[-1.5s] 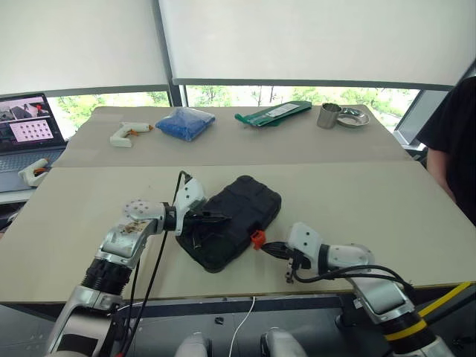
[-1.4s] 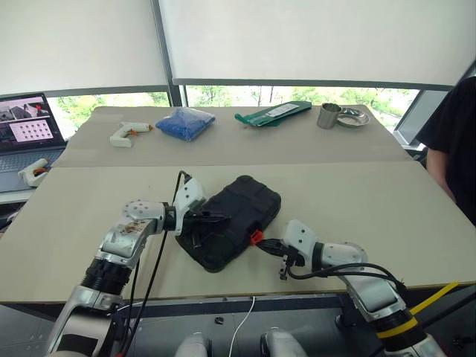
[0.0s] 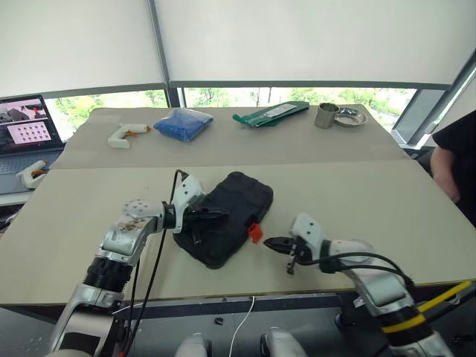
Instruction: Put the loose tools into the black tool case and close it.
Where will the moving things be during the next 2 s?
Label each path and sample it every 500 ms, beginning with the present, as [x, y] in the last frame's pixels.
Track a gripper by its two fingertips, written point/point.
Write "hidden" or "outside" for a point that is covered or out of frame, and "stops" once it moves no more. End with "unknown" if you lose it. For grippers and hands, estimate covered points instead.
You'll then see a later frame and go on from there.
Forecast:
right gripper: [264, 241]/[263, 243] [254, 238]/[253, 241] [249, 234]/[248, 236] [245, 228]/[245, 231] [241, 222]/[241, 225]

